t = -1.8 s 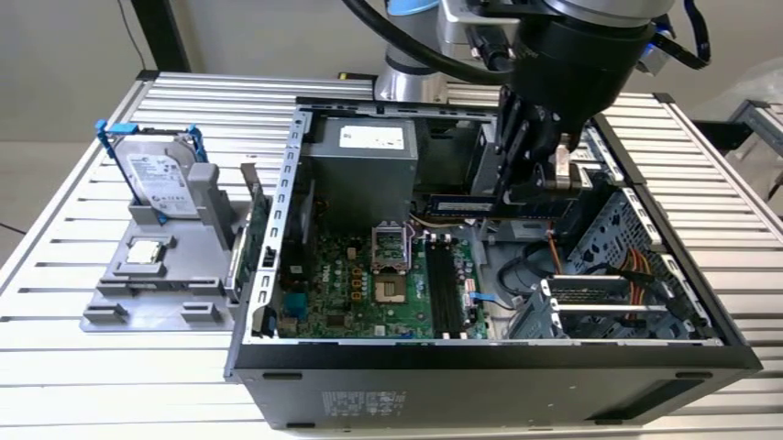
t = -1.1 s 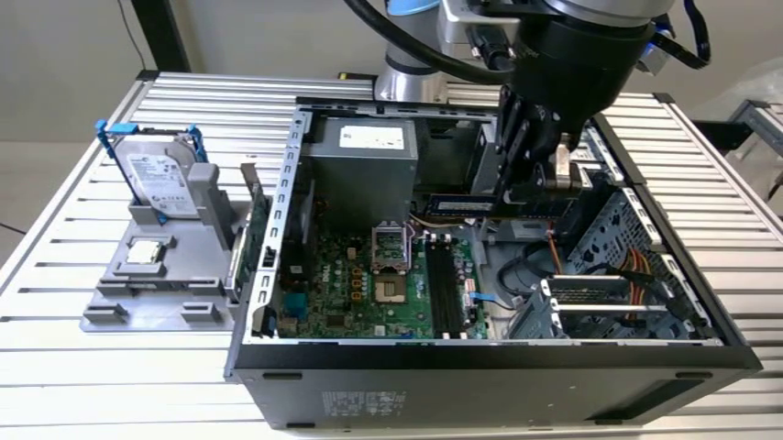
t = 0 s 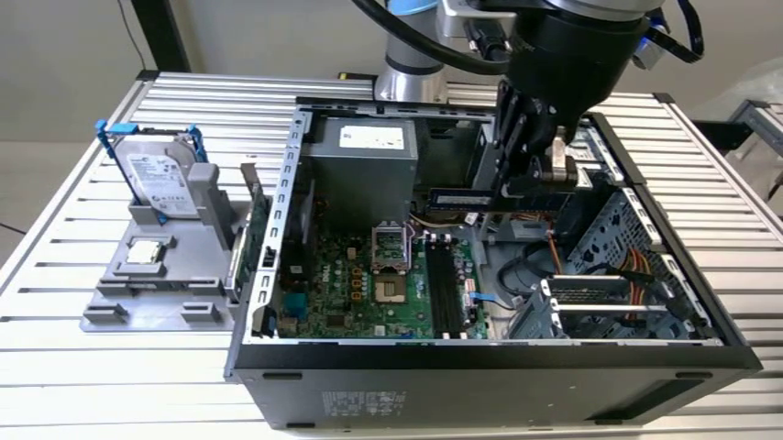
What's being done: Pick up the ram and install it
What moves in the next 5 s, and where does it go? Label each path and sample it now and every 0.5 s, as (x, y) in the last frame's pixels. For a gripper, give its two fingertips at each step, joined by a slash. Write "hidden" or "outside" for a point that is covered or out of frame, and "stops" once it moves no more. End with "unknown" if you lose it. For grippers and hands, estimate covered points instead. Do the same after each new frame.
RAM stick: (497, 200) (496, 197) (495, 193) (494, 189) (494, 187) (494, 184) (493, 182) (493, 179) (493, 176) stops
gripper: (498, 203)/(498, 203) (497, 200)/(497, 200) (496, 197)/(496, 197) (495, 194)/(495, 194) (494, 191)/(494, 191) (494, 188)/(494, 188) (493, 185)/(493, 185) (492, 182)/(492, 182) (491, 180)/(491, 180) stops

